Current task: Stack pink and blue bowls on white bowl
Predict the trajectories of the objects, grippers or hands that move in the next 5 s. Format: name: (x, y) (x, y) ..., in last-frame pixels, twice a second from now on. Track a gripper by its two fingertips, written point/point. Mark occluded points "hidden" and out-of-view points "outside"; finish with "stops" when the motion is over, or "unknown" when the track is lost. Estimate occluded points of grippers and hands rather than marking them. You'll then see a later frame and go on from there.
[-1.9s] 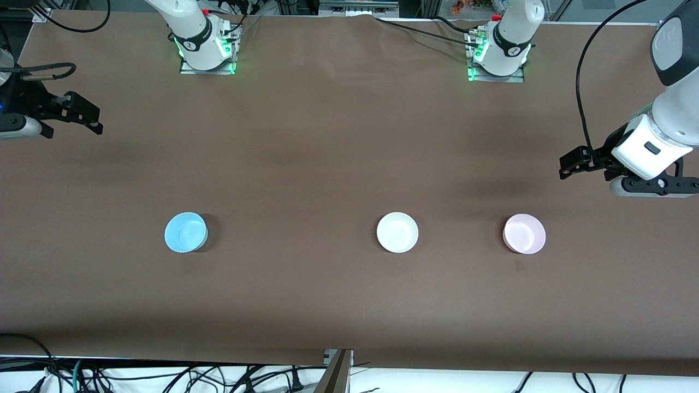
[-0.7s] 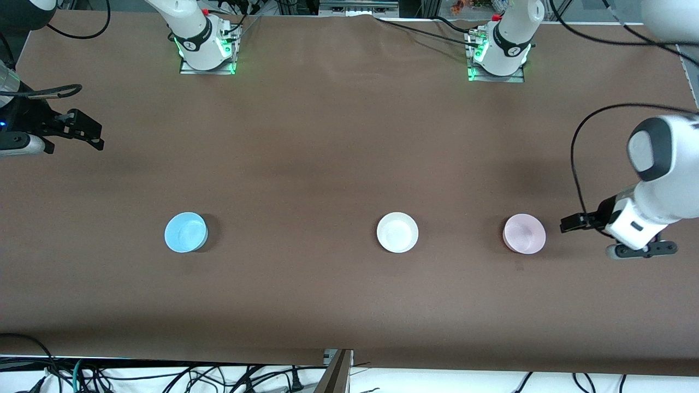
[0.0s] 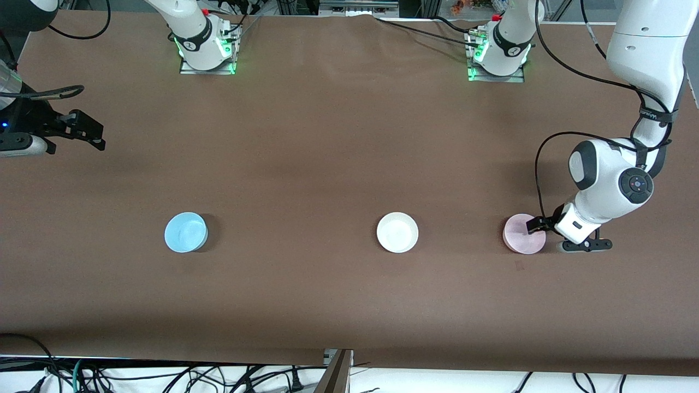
pink bowl: (524, 234) (524, 234) (521, 234) (513, 241) (480, 245) (426, 231) (401, 223) (402, 225) (400, 228) stops
robot's left gripper: (530, 232)/(558, 230) (532, 232)/(556, 232) (537, 234)/(545, 234) (533, 237)/(534, 237) (502, 242)/(503, 242) (435, 222)/(436, 222) (418, 216)/(419, 216) (417, 216)/(418, 216) (414, 217)/(415, 217) (413, 223)/(413, 222) (407, 231)/(420, 224)
robot's right gripper: (55, 150)/(101, 147) (64, 147)/(107, 144) (71, 151)/(114, 147) (73, 153)/(116, 149) (89, 164)/(129, 160) (97, 181)/(135, 176) (128, 233)/(160, 229) (151, 246)/(179, 243) (160, 244)/(179, 241) (166, 239)/(179, 237) (163, 237)/(175, 236)

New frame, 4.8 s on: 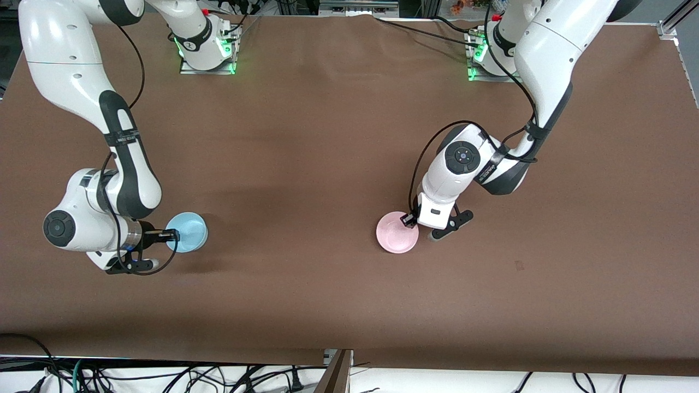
blue bowl: (186, 233) (187, 233) (190, 236) (215, 241) (275, 247) (351, 251) (386, 247) (396, 240) (399, 237) stops
robot's left gripper: (410, 225)/(415, 222) (412, 236)/(421, 231) (412, 231)/(413, 231) (440, 241)/(441, 241) (510, 240)/(511, 240) (578, 207)/(583, 206) (572, 186)/(581, 186) stops
robot's right gripper: (165, 239)/(177, 237) (166, 236)/(173, 236) (172, 237)/(172, 237) (184, 241)/(185, 241) (265, 241)/(266, 241) (346, 239)/(347, 240) (389, 233)/(389, 233) (389, 226)/(389, 226) (387, 224)/(388, 224) stops

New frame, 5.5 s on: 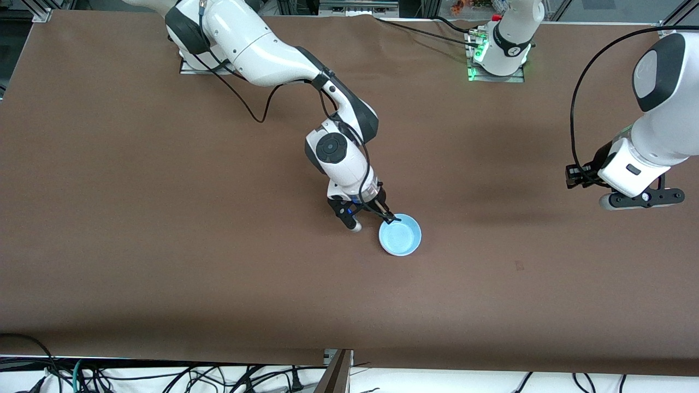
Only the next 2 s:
robot's left gripper: (568, 184)/(582, 183) (566, 185)/(580, 184) (561, 192)/(589, 189) (563, 196)/(603, 200) (571, 205)/(612, 210)
robot's right gripper: (387, 217)/(390, 221) (369, 218)/(383, 234) (285, 214)/(314, 231) (163, 179)/(201, 185) (107, 140)/(148, 140)

